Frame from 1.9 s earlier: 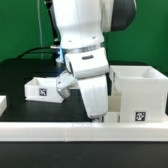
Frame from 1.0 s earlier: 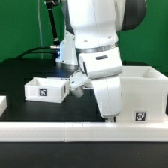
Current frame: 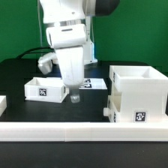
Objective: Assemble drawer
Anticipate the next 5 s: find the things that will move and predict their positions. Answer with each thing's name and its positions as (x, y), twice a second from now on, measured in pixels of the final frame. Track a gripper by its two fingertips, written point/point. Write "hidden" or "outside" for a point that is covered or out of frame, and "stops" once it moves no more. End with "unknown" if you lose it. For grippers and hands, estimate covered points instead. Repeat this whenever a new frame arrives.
gripper: (75, 99)/(72, 91) (70, 87)/(70, 80) (63, 87)/(70, 81) (53, 82)/(72, 77) (51, 82)/(74, 78) (45, 79)/(70, 77) (49, 79)/(73, 77) (53, 86)/(76, 86) (53, 87)/(76, 86) (55, 91)/(77, 91) (59, 92)/(73, 92)

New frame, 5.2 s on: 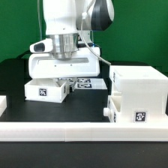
white drawer with knob: (47, 90) (50, 90) (58, 89) (63, 88) (65, 89) (69, 88) (76, 87) (80, 88) (83, 90) (87, 92) (91, 94)
gripper: (62, 92)/(70, 92) (67, 92)/(68, 92) (77, 88)/(78, 88) (80, 86)/(82, 86) (76, 86)/(78, 85) (75, 85)/(75, 85) (70, 84)/(70, 84) (69, 85)/(69, 84) (73, 88)/(73, 88) (78, 89)/(78, 89) (80, 91)/(80, 90)

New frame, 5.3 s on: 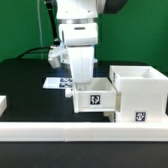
white drawer with knob: (132, 113) (132, 113) (132, 113) (132, 113) (132, 113) (132, 113) (130, 112) (129, 111) (132, 113) stops
white drawer with knob: (93, 95) (96, 95) (100, 95) (104, 95) (108, 95) (108, 95) (104, 96) (101, 96) (110, 96) stops
white drawer housing: (139, 97) (139, 97) (139, 97) (139, 97) (139, 97) (139, 97) (135, 95) (132, 94) (139, 97) stops
gripper: (80, 91)/(80, 91) (84, 91)/(84, 91) (87, 92)/(87, 91) (93, 92)/(92, 91) (95, 93)/(94, 90) (96, 94)/(93, 85) (90, 80)/(88, 72) (67, 92)/(63, 83) (62, 98)/(59, 88) (71, 105)/(68, 94) (77, 105)/(74, 93)

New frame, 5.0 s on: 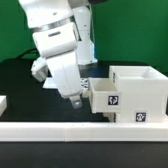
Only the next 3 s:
white drawer with knob: (110, 96) (110, 96) (118, 96) (124, 96) (133, 96) stops
gripper: (77, 105)/(74, 93) (83, 101)/(82, 91) (95, 105)/(91, 94) (102, 106)/(96, 95) (111, 106)/(104, 95) (97, 105)/(92, 95) (74, 86)/(75, 81)

